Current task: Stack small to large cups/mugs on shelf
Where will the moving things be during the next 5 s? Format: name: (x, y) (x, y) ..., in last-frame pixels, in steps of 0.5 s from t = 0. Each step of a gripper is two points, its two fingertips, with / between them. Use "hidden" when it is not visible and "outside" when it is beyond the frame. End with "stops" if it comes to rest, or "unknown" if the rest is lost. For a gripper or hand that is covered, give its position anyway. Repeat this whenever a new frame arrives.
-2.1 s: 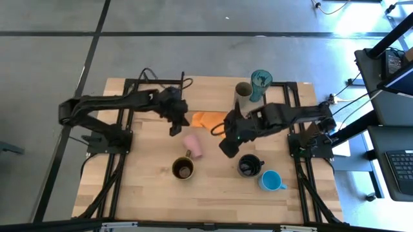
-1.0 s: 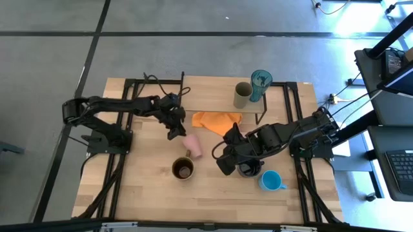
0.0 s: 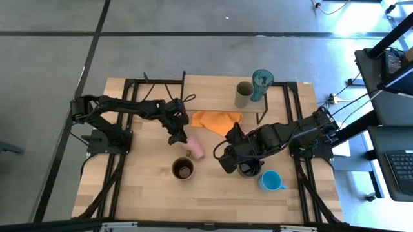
pink plastic cup: (194, 148) (195, 148) (196, 149) (197, 146) (196, 139) (195, 131) (201, 111) (194, 115) hidden hidden hidden
robot's left gripper: (187, 140)/(187, 143) (187, 139)/(187, 142) (188, 142)/(188, 145) (190, 144)/(190, 145) (191, 145)/(191, 145) (188, 135)/(188, 135) (188, 114)/(188, 114) (189, 113)/(189, 113) (173, 134)/(173, 134) (172, 152)/(172, 152) (168, 157)/(168, 157)
robot's right gripper: (228, 155)/(234, 150) (229, 155)/(235, 150) (229, 155)/(235, 150) (230, 155)/(235, 150) (231, 154)/(237, 149) (232, 151)/(238, 146) (231, 125)/(237, 121) (235, 120)/(241, 116) (237, 122)/(242, 118) (237, 126)/(242, 122) (237, 130)/(243, 125)

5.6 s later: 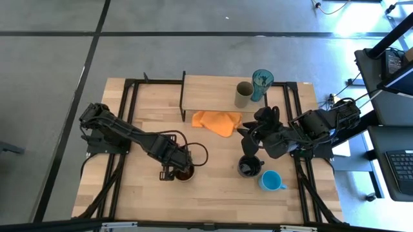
robot's left gripper: (173, 160)/(173, 160) (175, 158)/(175, 160) (176, 155)/(176, 158) (178, 159)/(178, 162) (177, 161)/(177, 163) (179, 167)/(178, 170) (171, 178)/(171, 181) (157, 186)/(158, 190) (154, 179)/(155, 182) (165, 181)/(166, 182) (180, 176)/(180, 176)
robot's right gripper: (238, 130)/(243, 125) (238, 131)/(243, 126) (238, 131)/(244, 126) (239, 133)/(245, 128) (241, 143)/(245, 137) (234, 161)/(238, 154) (219, 180)/(224, 175) (198, 184)/(202, 179) (196, 167)/(201, 164) (193, 168)/(198, 165) (191, 166)/(196, 162)

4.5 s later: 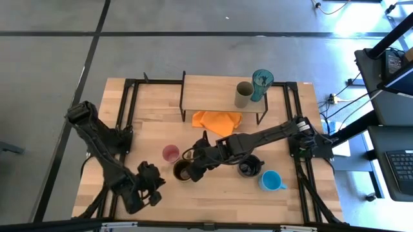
olive-brown mug: (184, 169) (190, 168) (192, 166) (194, 165) (195, 163) (196, 163) (196, 163) (196, 164) (194, 164) (192, 165) (190, 165)
robot's left gripper: (165, 181)/(166, 182) (180, 176)/(180, 176) (185, 171)/(185, 172) (183, 174)/(183, 174) (182, 179)/(182, 179) (181, 182)/(181, 182) (181, 183)/(181, 183) (181, 182)/(181, 182) (182, 181)/(182, 181) stops
robot's right gripper: (193, 168)/(198, 165) (191, 166)/(196, 162) (196, 169)/(201, 165) (208, 162)/(213, 158) (203, 163)/(203, 163) (196, 155)/(196, 155) (190, 150)/(190, 150) (193, 151)/(193, 151) (207, 158)/(207, 158) (203, 166)/(203, 166) (202, 177)/(202, 177)

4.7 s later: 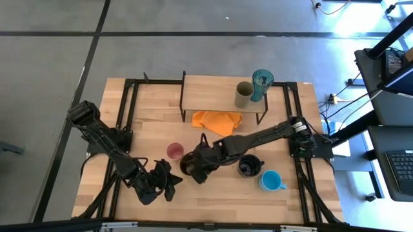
olive-brown mug: (190, 165) (190, 166) (197, 159) (200, 157) (202, 155) hidden (202, 155) (202, 155) (202, 155) (202, 155) hidden
robot's left gripper: (183, 180)/(183, 180) (183, 175)/(183, 175) (187, 164)/(187, 164) (190, 156)/(190, 156) (190, 163)/(190, 163) (178, 169)/(178, 171) (172, 166)/(172, 170) stops
robot's right gripper: (202, 170)/(202, 170) (201, 180)/(201, 180) (201, 180)/(201, 180) (201, 180)/(201, 180) (194, 175)/(195, 174) (207, 158)/(208, 155) (209, 163)/(209, 152) (208, 168)/(207, 158) (207, 172)/(206, 162) (206, 168)/(206, 161) (206, 165)/(206, 163)

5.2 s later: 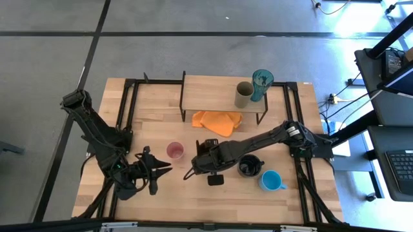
olive-brown mug: hidden hidden (215, 138) (216, 115) (216, 110) (219, 95) hidden hidden hidden hidden hidden
robot's right gripper: (208, 164)/(208, 162) (210, 157)/(210, 156) (217, 148)/(217, 147) (216, 127)/(216, 126) (218, 119)/(218, 118) (220, 105)/(220, 104) (222, 101)/(222, 100) (223, 99)/(223, 98) (225, 102)/(225, 100) (223, 99)/(223, 96) (223, 98)/(223, 95)

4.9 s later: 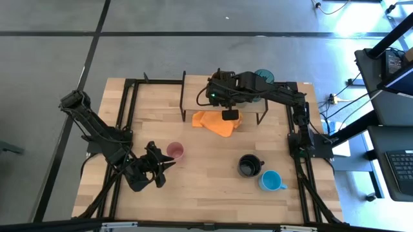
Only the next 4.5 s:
robot's left gripper: (175, 160)/(176, 163) (185, 152)/(185, 155) (195, 90)/(196, 92) (210, 73)/(211, 74) (212, 75)/(214, 77) (213, 71)/(214, 73) (214, 74)/(215, 75) (214, 76)/(214, 78) (215, 78)/(216, 79) (216, 79)/(217, 81)
robot's right gripper: (223, 98)/(223, 95) (220, 114)/(220, 111) (224, 146)/(225, 142) (222, 134)/(224, 131) (207, 121)/(209, 119) (206, 113)/(207, 113) (204, 102)/(204, 101) (197, 103)/(197, 103) (200, 98)/(200, 98) (203, 101)/(203, 101)

